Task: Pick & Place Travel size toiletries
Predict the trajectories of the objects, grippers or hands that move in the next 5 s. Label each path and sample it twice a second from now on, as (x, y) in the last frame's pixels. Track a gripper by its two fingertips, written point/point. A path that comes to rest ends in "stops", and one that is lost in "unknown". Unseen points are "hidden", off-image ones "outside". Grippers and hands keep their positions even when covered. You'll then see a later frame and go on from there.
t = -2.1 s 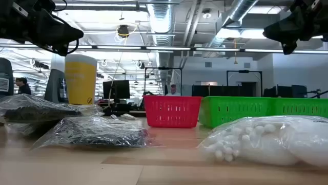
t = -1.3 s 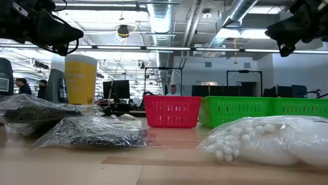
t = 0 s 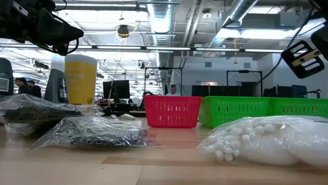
small flat clear packet: hidden hidden hidden hidden hidden hidden hidden (314, 96) (296, 74) (297, 72) (307, 77)
robot's right gripper: outside outside outside outside outside outside outside outside/(327, 99) (292, 67)/(289, 68) (289, 76)/(289, 76) (307, 79)/(307, 78)

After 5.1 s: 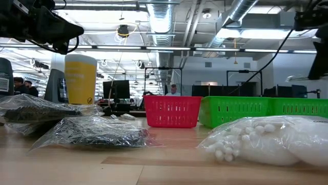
small flat clear packet: (310, 78) (317, 80) (320, 83) (320, 83) hidden hidden hidden hidden hidden hidden hidden
robot's right gripper: (312, 79)/(312, 78) (326, 82)/(327, 82) (327, 84)/outside (327, 84)/outside outside outside (324, 76)/(316, 79) (327, 66)/(308, 71) outside/(310, 123) outside/(306, 147) outside/(308, 146)

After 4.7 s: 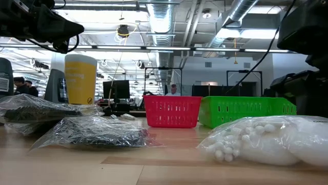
vanity pack bag: (270, 140) (270, 140) (264, 140) (259, 114) (253, 87) (245, 65) (226, 71) (223, 80) (222, 87) (221, 95) (217, 96)
robot's right gripper: outside/(308, 146) outside/(302, 146) (294, 156)/(291, 155) (294, 147)/(294, 147) (265, 79)/(265, 79) (251, 46)/(251, 46) (231, 57)/(231, 57) (229, 67)/(229, 67) (227, 76)/(227, 76) (226, 82)/(226, 82) (221, 85)/(221, 85)

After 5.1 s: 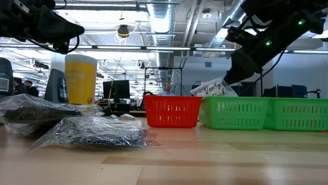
robot's right gripper: (220, 85)/(220, 85) (223, 90)/(223, 89) (219, 87)/(221, 85) (227, 92)/(229, 88) (223, 76)/(227, 73) (204, 71)/(207, 72) (190, 82)/(194, 83) (187, 100)/(190, 100) (193, 107)/(196, 106) (194, 109)/(197, 108) (195, 117)/(198, 116)

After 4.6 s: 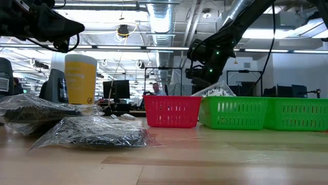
clear bag with white contents: hidden hidden hidden hidden hidden (199, 73) (206, 64) (217, 63) (225, 70) (227, 79) (226, 90)
robot's right gripper: (193, 108)/(196, 108) (194, 116)/(196, 115) (193, 114)/(193, 114) (186, 104)/(186, 104) (187, 82)/(187, 82) (191, 64)/(191, 64) (198, 58)/(198, 58) (207, 57)/(207, 57) (214, 58)/(214, 58) (214, 75)/(214, 75) (215, 81)/(215, 81)

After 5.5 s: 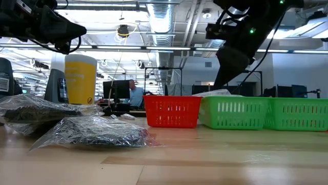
small gray bottle: (57, 94) (57, 94) (57, 94) (57, 94) (57, 94) (57, 94) (57, 94) (57, 94) (57, 94) (58, 94) (69, 76)
robot's left gripper: (86, 31)/(86, 31) (86, 31)/(85, 30) (79, 45)/(78, 45) (85, 54)/(77, 47) (85, 66)/(72, 57) (84, 76)/(74, 71) (77, 94)/(68, 89) (75, 99)/(68, 96) (76, 98)/(69, 96) (77, 96)/(70, 92) (87, 75)/(81, 69)
robot's right gripper: (214, 88)/(216, 86) (203, 75)/(207, 73) (204, 74)/(206, 71) (204, 74)/(206, 71) (203, 73)/(206, 71) (201, 73)/(205, 70) stops

